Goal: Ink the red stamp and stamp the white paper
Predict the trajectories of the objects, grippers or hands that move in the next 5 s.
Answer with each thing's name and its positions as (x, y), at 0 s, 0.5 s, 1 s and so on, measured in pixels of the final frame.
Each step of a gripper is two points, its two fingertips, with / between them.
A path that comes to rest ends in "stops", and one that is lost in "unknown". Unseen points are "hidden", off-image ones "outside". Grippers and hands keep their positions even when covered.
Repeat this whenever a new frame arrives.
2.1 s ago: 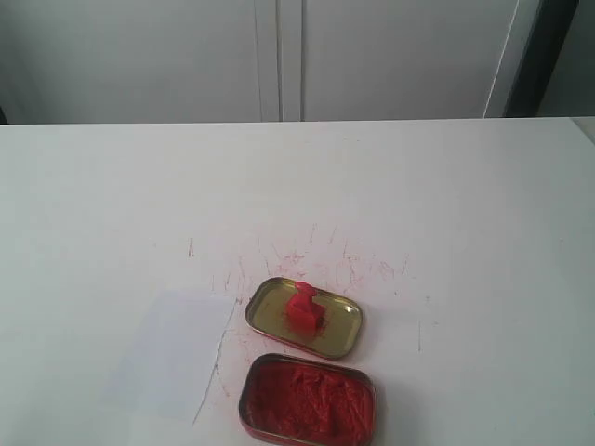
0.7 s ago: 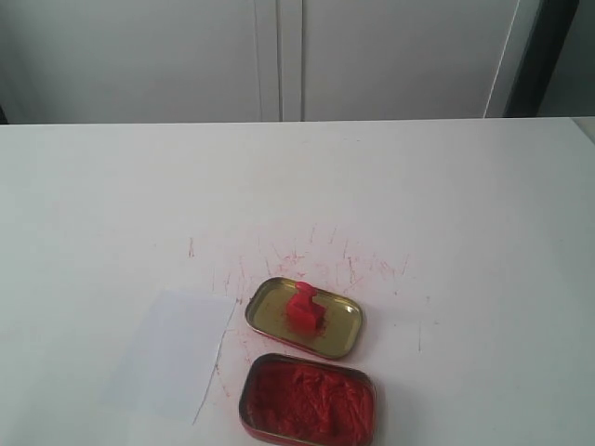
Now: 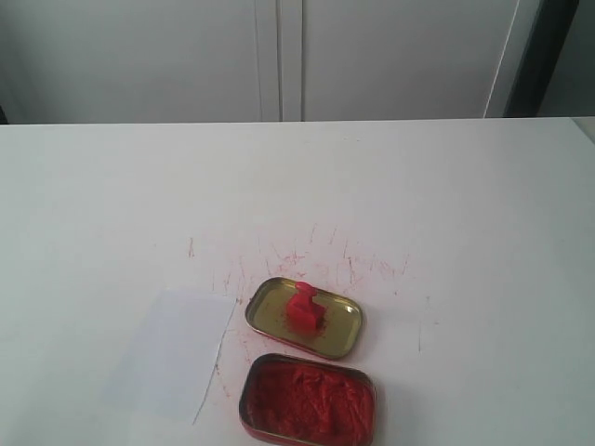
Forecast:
robot's right gripper: outside outside (541, 188)/(541, 188) (381, 208)/(381, 208) (310, 258)/(310, 258) (291, 274)/(295, 270) (293, 301)/(314, 280) (294, 308)/(310, 291) (299, 302)/(305, 295) (300, 302)/(306, 294) (275, 390)/(282, 379)

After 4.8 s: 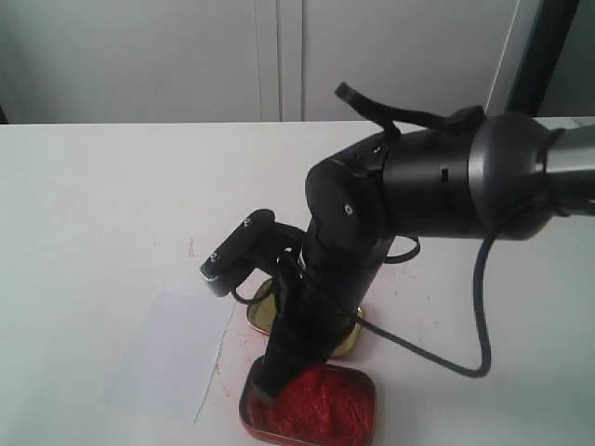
red ink pad tin: (308, 401) (308, 401) (308, 401) (308, 401) (308, 401) (304, 396) (298, 390) (294, 389) (289, 387) (282, 383) (280, 381)
robot's right gripper: (290, 364)/(297, 354) (279, 395)/(287, 384) (286, 409)/(294, 399) (281, 411)/(288, 400) (275, 399)/(283, 389) (283, 391)/(291, 381) (262, 371)/(270, 361) (256, 372)/(264, 363) (251, 366)/(259, 358) (252, 370)/(260, 361) (249, 356)/(258, 348)

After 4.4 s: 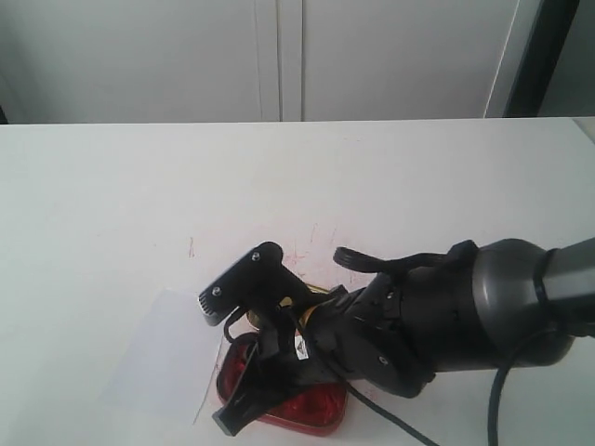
red stamp: hidden hidden hidden hidden hidden (174, 340) (174, 337) (174, 334) (178, 330) stops
robot's right gripper: (251, 368)/(259, 360) (251, 363)/(260, 355) (249, 350)/(258, 342) (234, 330)/(244, 321) (175, 290)/(185, 283) (156, 339)/(165, 331) (147, 328)/(156, 320) (147, 324)/(156, 315) (155, 332)/(163, 323) (167, 329)/(176, 322) (168, 337)/(177, 330)

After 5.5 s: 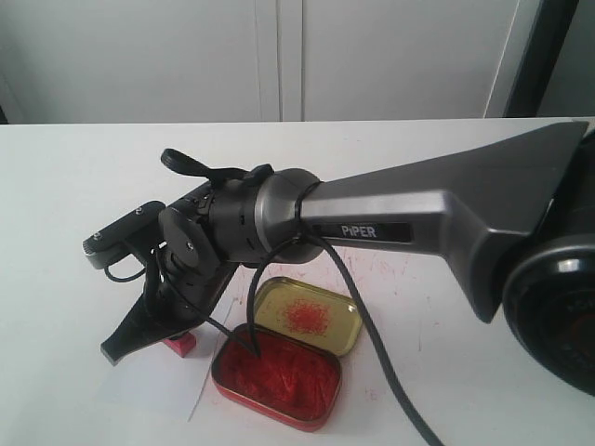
red stamp: (180, 333) (180, 333) (180, 333) (185, 334) (192, 336) (196, 328) (192, 320) (249, 300) (306, 281) (363, 262) (382, 260)
white paper sheet: (168, 353) (168, 353) (168, 353) (174, 356) (181, 360) stops
robot's right gripper: (174, 349)/(182, 341) (174, 352)/(183, 345) (173, 350)/(182, 343) (174, 343)/(182, 335) (179, 345)/(186, 336) (177, 333)/(185, 324) (176, 320)/(185, 312) (209, 284)/(219, 282) (296, 247)/(305, 246) (349, 252)/(357, 254) (368, 251)/(375, 254)

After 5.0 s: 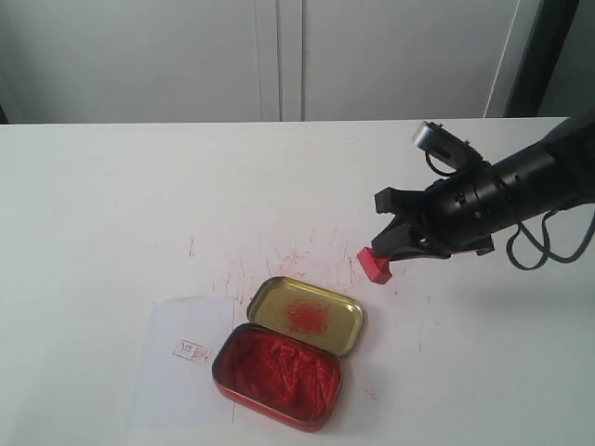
red stamp: (382, 260) (369, 276) (370, 281) (375, 282) stops
robot's right gripper: (368, 251)/(375, 254) (354, 266)/(361, 270) (355, 273)/(362, 277) (371, 230)/(397, 246) (406, 236)/(407, 236) (468, 248)/(468, 248) (531, 249)/(531, 249) (579, 226)/(579, 226) outside outside outside

